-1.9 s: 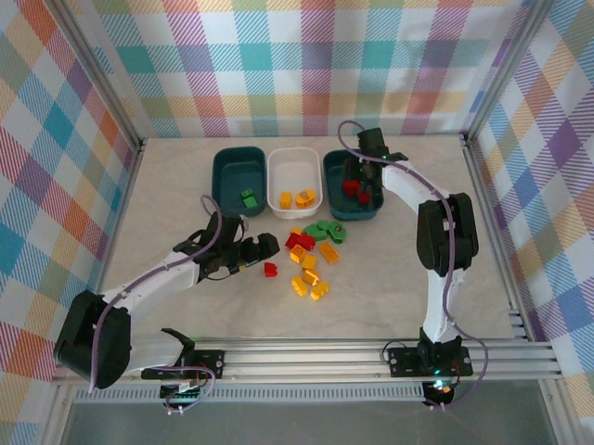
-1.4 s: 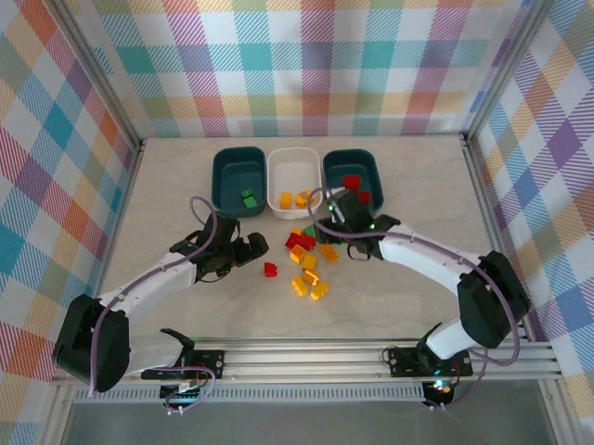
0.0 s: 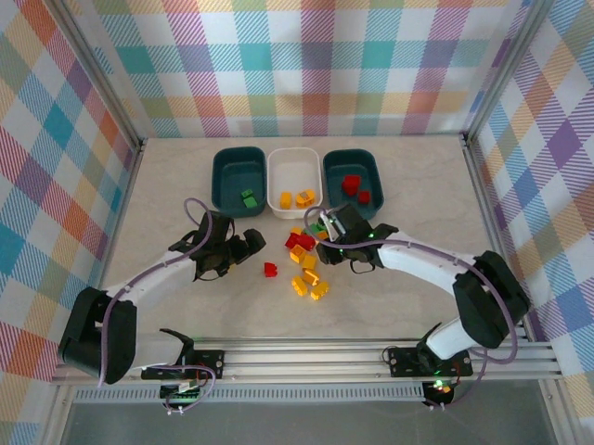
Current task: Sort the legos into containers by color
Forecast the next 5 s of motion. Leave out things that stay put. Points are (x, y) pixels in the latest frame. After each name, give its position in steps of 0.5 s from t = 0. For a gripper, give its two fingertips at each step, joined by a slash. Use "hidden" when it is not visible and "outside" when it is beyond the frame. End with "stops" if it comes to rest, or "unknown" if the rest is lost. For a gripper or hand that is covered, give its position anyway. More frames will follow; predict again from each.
long yellow brick: (324, 237) (308, 210) (296, 187) (296, 184) (296, 184) (296, 184) (296, 184) (296, 184) (296, 184) hidden hidden
curved yellow brick: (319, 291) (319, 291) (319, 291) (319, 291) hidden hidden hidden hidden hidden (293, 197) (290, 199)
robot's left gripper: (236, 261)/(260, 244) (231, 248)/(250, 227) (235, 246)/(253, 226) (242, 251)/(260, 232) (257, 252)/(277, 238) (261, 253)/(281, 241) (261, 250)/(281, 239) (246, 251)/(268, 236) (223, 259)/(243, 241) (234, 269)/(254, 251) (236, 265)/(256, 247)
robot's right gripper: (322, 251)/(330, 247) (294, 199)/(302, 196) (290, 194)/(306, 189) (296, 206)/(316, 199) (307, 296)/(330, 276) (312, 300)/(330, 284) (314, 293)/(326, 283) (313, 271)/(325, 261) (301, 203)/(315, 198) (291, 188)/(305, 184) (294, 194)/(312, 189)

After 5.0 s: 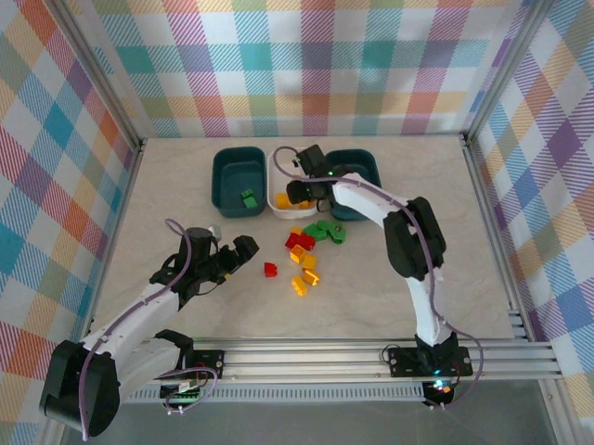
rounded green brick: (337, 232) hidden hidden hidden hidden (334, 221) (295, 202) hidden hidden (257, 194) (257, 194)
robot's left gripper: (236, 265)/(255, 247) (219, 258)/(241, 239) (207, 264)/(229, 242) (209, 265)/(232, 243) (210, 266)/(232, 244) (210, 266)/(233, 244) (208, 268)/(229, 245) (204, 273)/(225, 250) stops
robot's right gripper: (294, 193)/(311, 188) (332, 231)/(349, 227) (332, 233)/(349, 228) (328, 234)/(344, 229) (329, 235)/(342, 232) (334, 234)/(345, 231) (289, 211)/(300, 207) (255, 199)/(266, 195) (246, 195)/(257, 190) (253, 201)/(270, 193) (259, 274)/(277, 260)

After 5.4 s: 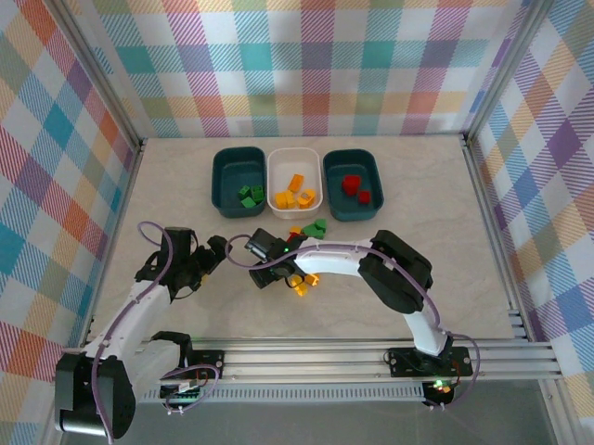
narrow yellow brick: (299, 286) (299, 286) (299, 286) (299, 286) (299, 286) (299, 286) hidden hidden hidden hidden (302, 177)
robot's left gripper: (206, 272)/(226, 249) (206, 271)/(227, 248) (217, 267)/(235, 244) (231, 262)/(248, 240) (259, 259)/(280, 243) (260, 256)/(282, 242) (230, 257)/(253, 238) (216, 270)/(237, 247) (216, 269)/(237, 247) (249, 274)/(274, 258) (276, 253)/(301, 249)
robot's right gripper: (259, 276)/(278, 264) (265, 272)/(275, 266) (276, 243)/(286, 237) (320, 195)/(331, 194) (342, 175)/(353, 176) (342, 182)/(360, 182) (314, 249)/(330, 243) (298, 292)/(310, 285) (288, 278)/(293, 275) (301, 180)/(307, 179) (304, 185)/(323, 182)

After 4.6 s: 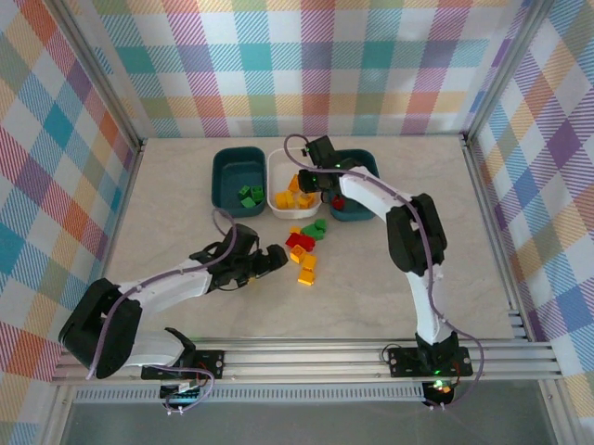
square yellow brick: (298, 253) (298, 253) hidden hidden hidden hidden (299, 189) (299, 189) (299, 189) hidden (298, 191)
square yellow brick: (309, 262) (309, 262) (309, 262) (309, 264) (308, 265) (308, 265) hidden hidden hidden hidden (296, 184)
robot's left gripper: (257, 272)/(283, 259) (280, 250)/(304, 249) (292, 250)/(309, 253) (293, 254)/(302, 256) (294, 210)/(303, 211) (289, 181)/(300, 180) (271, 184)/(296, 182) (235, 241)/(263, 234) (240, 264)/(266, 259) (266, 282)/(295, 276) (291, 277)/(322, 268)
robot's right gripper: (302, 182)/(309, 181) (311, 187)/(330, 184) (337, 230)/(357, 228) (337, 227)/(357, 224) (338, 228)/(358, 225) (325, 238)/(345, 234) (296, 263)/(318, 255) (302, 266)/(311, 263) (299, 205)/(308, 203) (293, 183)/(304, 181) (312, 190)/(335, 187)

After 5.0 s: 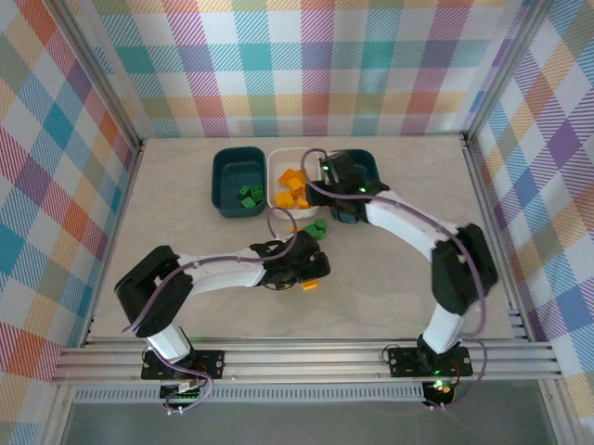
square yellow brick: (309, 282) (309, 282) (306, 284) (306, 283) (299, 251) (291, 220) (283, 188) stops
robot's left gripper: (292, 277)/(322, 268) (297, 280)/(321, 275) (297, 281)/(312, 278) (298, 279)/(311, 277) (287, 217)/(300, 214) (281, 181)/(293, 178) (277, 185)/(304, 175) (260, 197)/(288, 186) (241, 244)/(266, 232) (236, 246)/(263, 234) (228, 254)/(256, 243)
robot's right gripper: (313, 190)/(336, 187) (346, 217)/(370, 215) (353, 219)/(378, 218) (354, 220)/(379, 219) (364, 219)/(388, 221) (357, 221)/(380, 223) (315, 239)/(337, 234) (297, 244)/(315, 238) (291, 250)/(306, 243) (292, 259)/(305, 252) (294, 251)/(302, 246)

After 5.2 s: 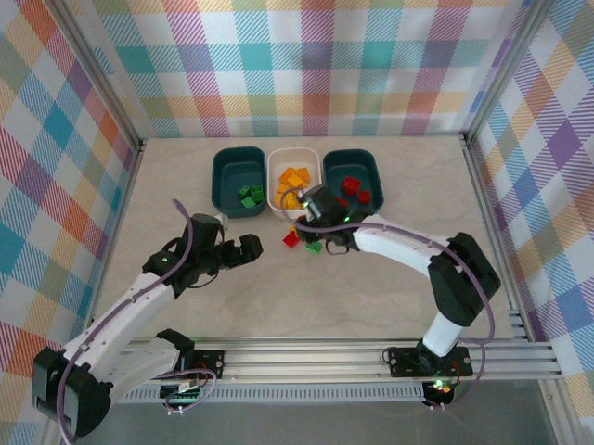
red brick: (304, 222) hidden hidden (355, 202) stops
red brick: (291, 239) (291, 239) hidden hidden hidden hidden hidden hidden (359, 190) stops
robot's left gripper: (229, 257)/(258, 247) (248, 260)/(279, 255) (226, 256)/(257, 247) (204, 267)/(233, 250) (204, 267)/(233, 250) (204, 267)/(233, 250) (225, 267)/(252, 254) (286, 266)/(314, 256) (311, 257)/(332, 239) (310, 256)/(325, 241) (309, 256)/(319, 245)
robot's right gripper: (302, 227)/(311, 224) (347, 190)/(358, 191) (310, 205)/(332, 205) (282, 244)/(305, 245) (278, 235)/(300, 236) (283, 238)/(291, 237) (299, 202)/(306, 201) (345, 186)/(364, 190) (353, 206)/(372, 211) (359, 216)/(379, 221) (358, 217)/(379, 222)

